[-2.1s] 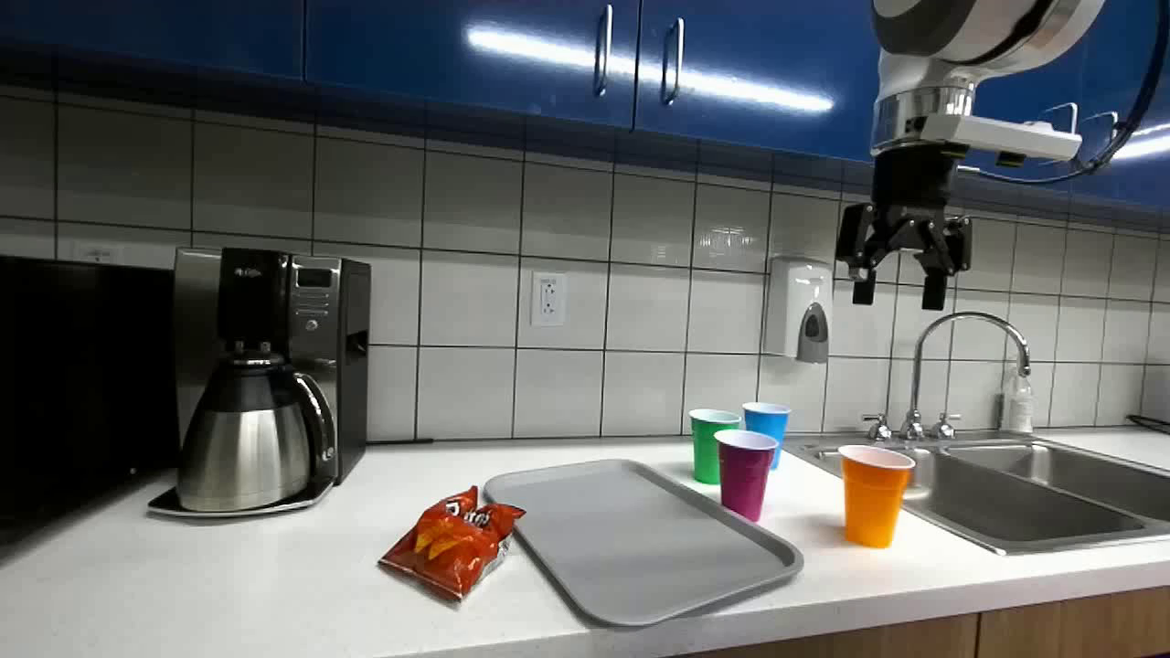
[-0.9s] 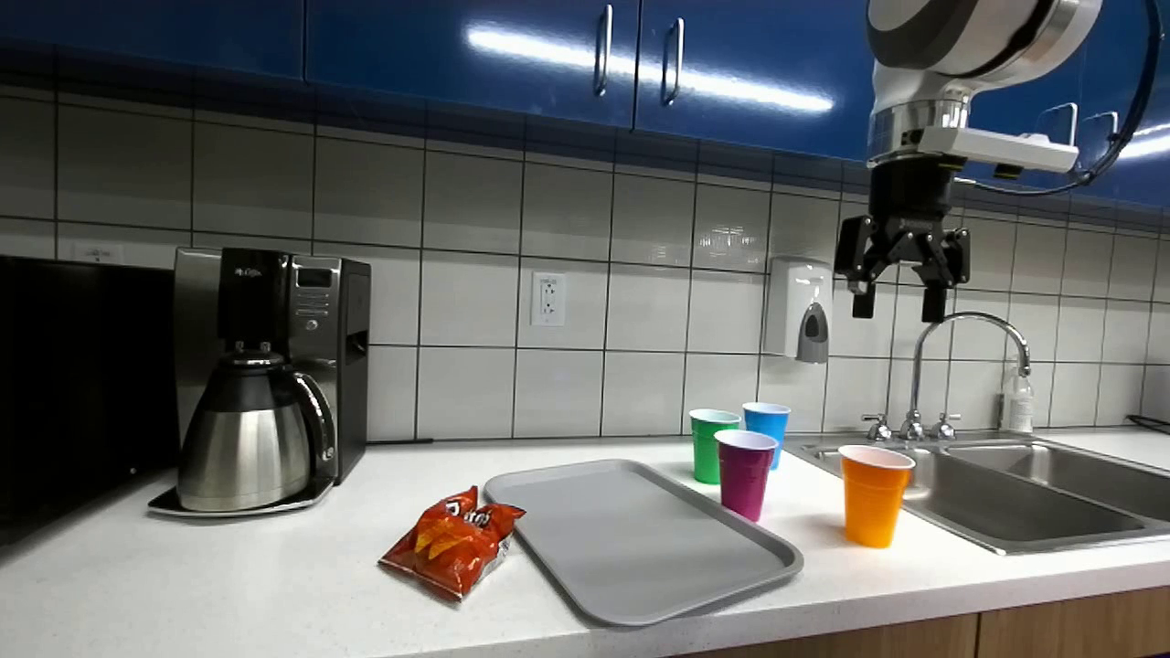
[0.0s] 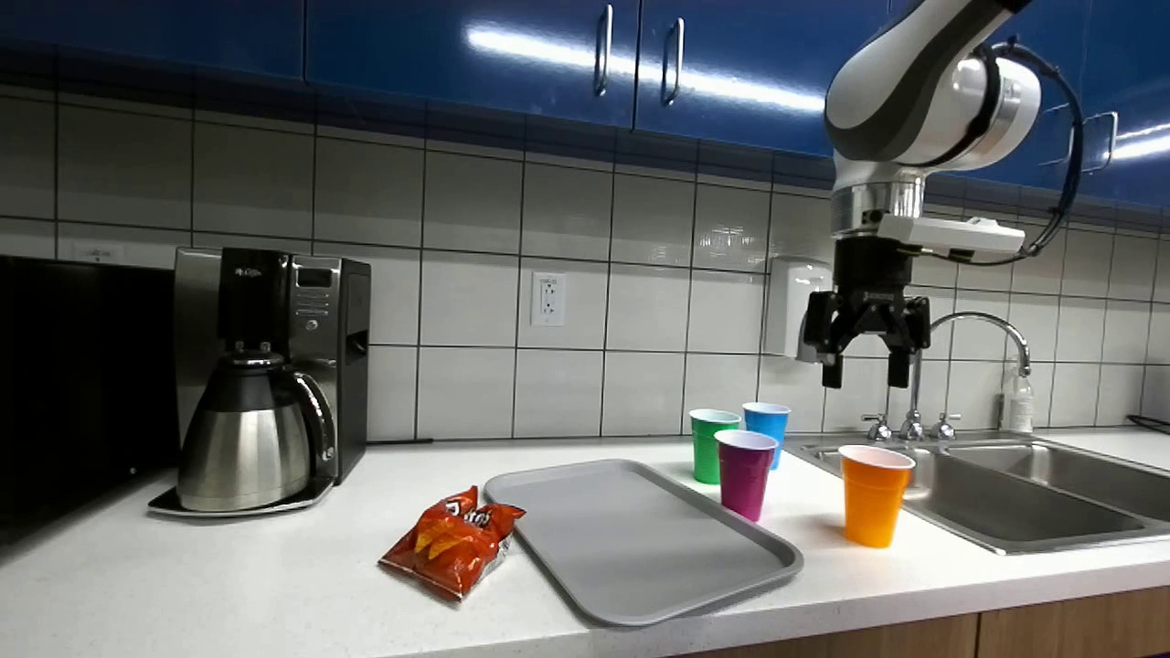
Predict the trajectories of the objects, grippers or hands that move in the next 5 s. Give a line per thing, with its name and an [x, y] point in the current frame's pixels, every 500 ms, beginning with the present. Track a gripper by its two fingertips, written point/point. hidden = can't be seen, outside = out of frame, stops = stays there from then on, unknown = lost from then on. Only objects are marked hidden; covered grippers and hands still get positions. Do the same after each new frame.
purple plastic cup: [744, 473] [744, 473] [744, 473] [744, 473] [744, 473] [744, 473] [744, 473] [748, 473] [752, 467] [743, 442] [724, 426]
gripper: [894, 385]/[837, 387] [860, 415]/[806, 419] [817, 424]/[766, 429] [782, 421]/[734, 426] [756, 430]/[710, 435] [743, 443]/[698, 449] [737, 450]/[702, 455] [729, 456]/[721, 457] [735, 450]/[733, 450] [726, 425]/[724, 426] [708, 408]/[706, 408]

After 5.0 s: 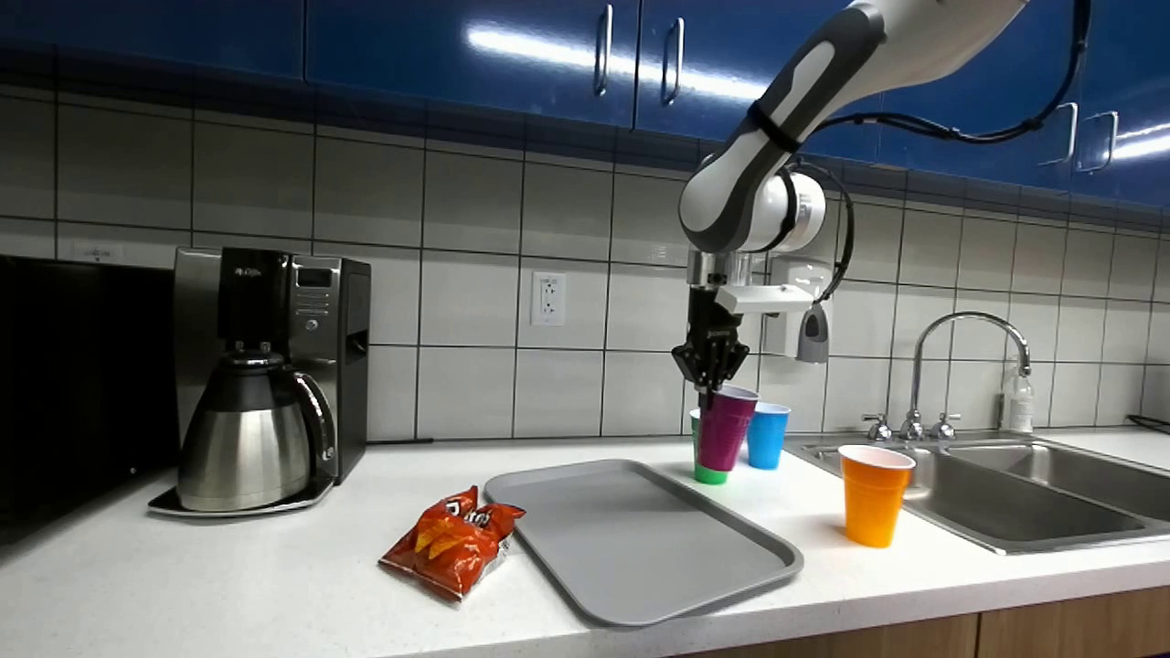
purple plastic cup: [724, 426] [703, 426] [684, 434] [668, 453] [651, 470] [633, 487] [617, 502] [612, 507] [607, 512] stops
gripper: [708, 408]/[706, 408] [684, 407]/[682, 407] [663, 414]/[660, 414] [642, 434]/[639, 435] [622, 450]/[619, 451] [603, 472]/[600, 473] [586, 482]/[583, 483] [585, 487]/[574, 491] [602, 476]/[552, 492] [612, 436]/[544, 455] [639, 393]/[572, 404]

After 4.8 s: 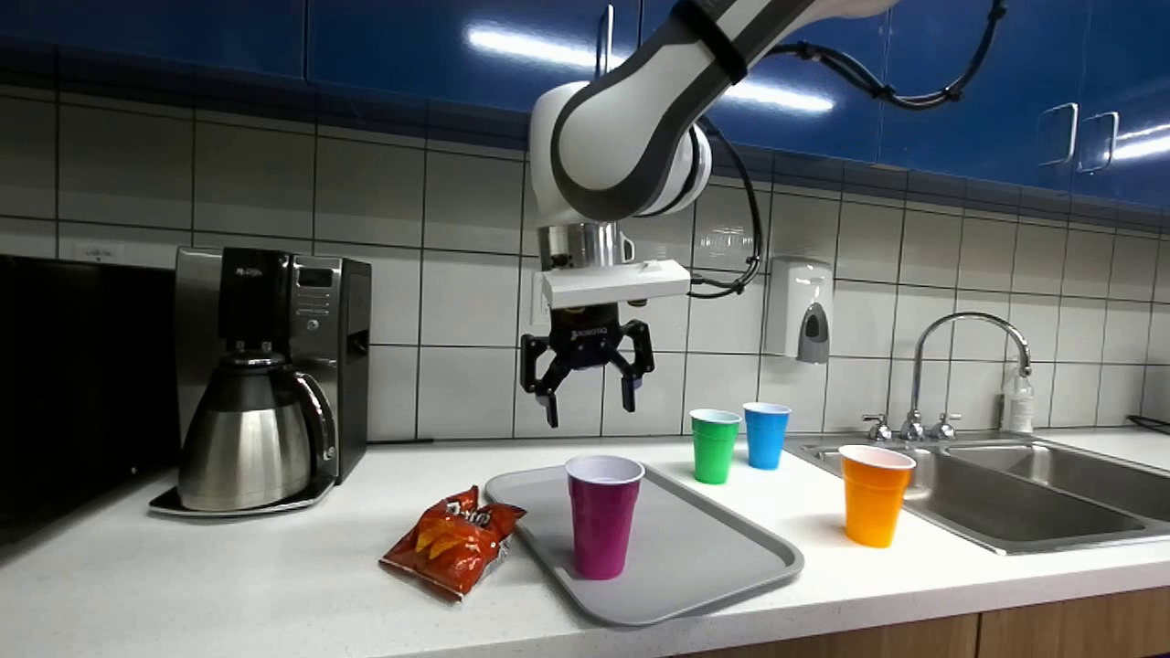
gripper: [625, 408]/[557, 423] [668, 382]/[604, 388] [721, 375]/[664, 379] [781, 373]/[726, 376] [834, 380]/[778, 383] [861, 400]/[804, 403] [879, 412]/[822, 416] [886, 424]/[829, 429] [881, 441]/[825, 447] [872, 457]/[817, 463] [866, 470]/[817, 476]

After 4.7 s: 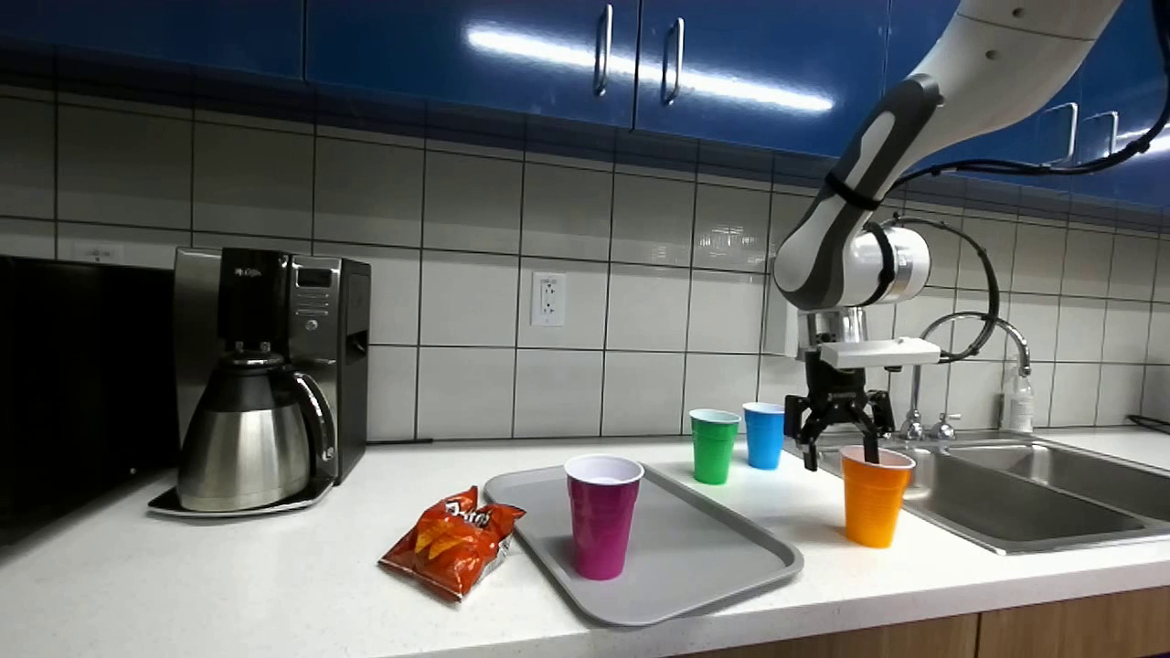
orange plastic cup: [874, 493] [870, 493] [867, 493] [854, 476] [839, 456] [821, 446] [797, 450] [777, 459] [773, 472] [774, 486] [771, 494]
gripper: [869, 464]/[815, 470] [860, 475]/[823, 480] [844, 480]/[840, 481] [838, 468]/[837, 469] [821, 442]/[819, 442] [802, 431]/[800, 431] [776, 435]/[774, 436] [752, 445]/[750, 446] [753, 459]/[751, 459] [753, 473]/[752, 473] [751, 482]/[750, 482]

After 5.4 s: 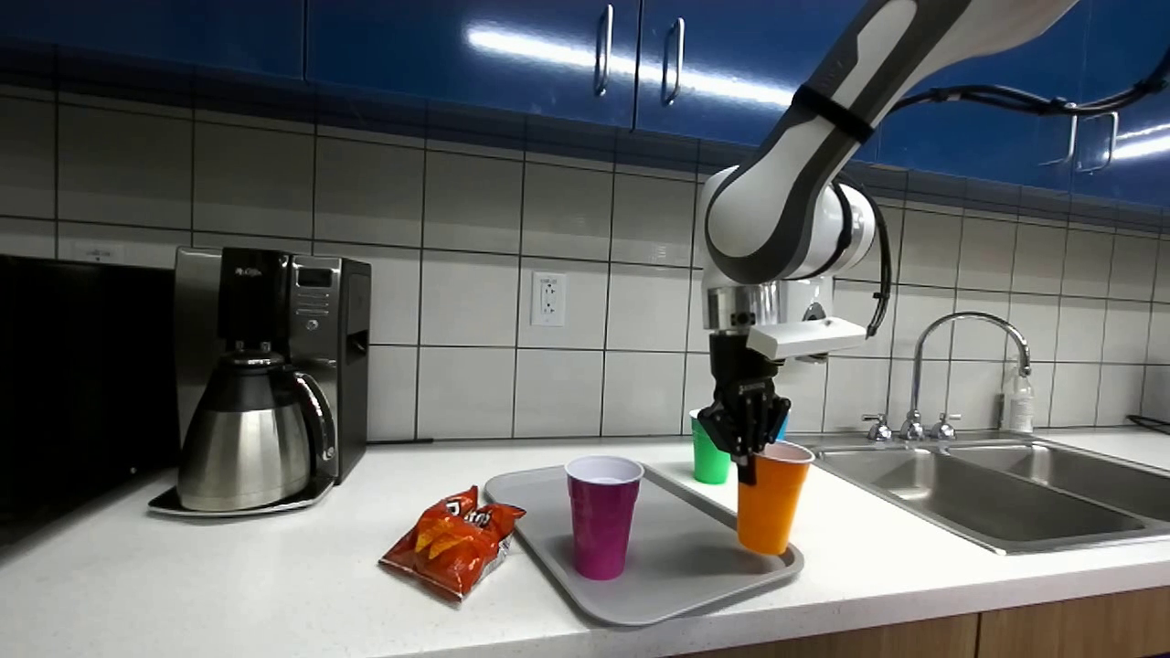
gripper: [750, 481]/[748, 482] [748, 481]/[746, 481] [750, 488]/[749, 488] [747, 494]/[745, 495] [751, 492]/[737, 497] [761, 472]/[718, 486] [760, 435]/[706, 445] [763, 414]/[708, 418] [764, 414]/[708, 418] [762, 410]/[706, 414] [757, 372]/[710, 370]

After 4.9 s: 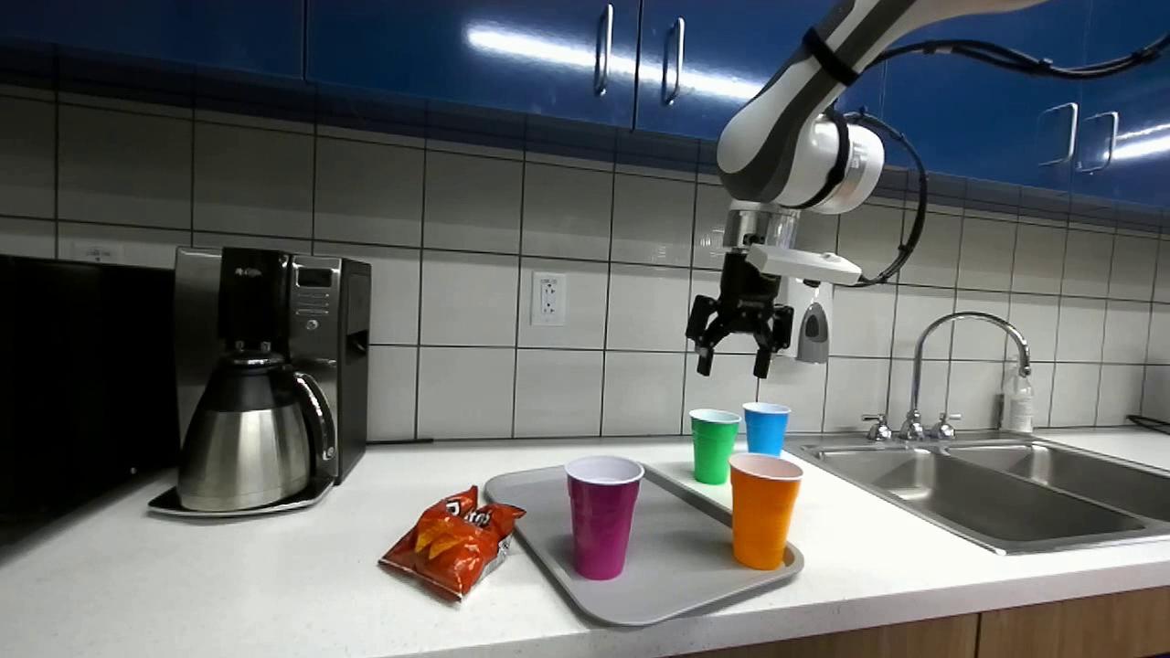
green plastic cup: [713, 444] [713, 444] [713, 444] [713, 444] [713, 444] [713, 444] [713, 444] [714, 444] [717, 435] [711, 415] [692, 409]
gripper: [756, 376]/[706, 376] [754, 382]/[708, 380] [735, 399]/[691, 398] [721, 400]/[678, 400] [710, 403]/[668, 402] [714, 420]/[672, 420] [712, 428]/[676, 428] [700, 432]/[688, 432] [701, 423]/[700, 423] [695, 400]/[694, 400] [676, 394]/[674, 394]

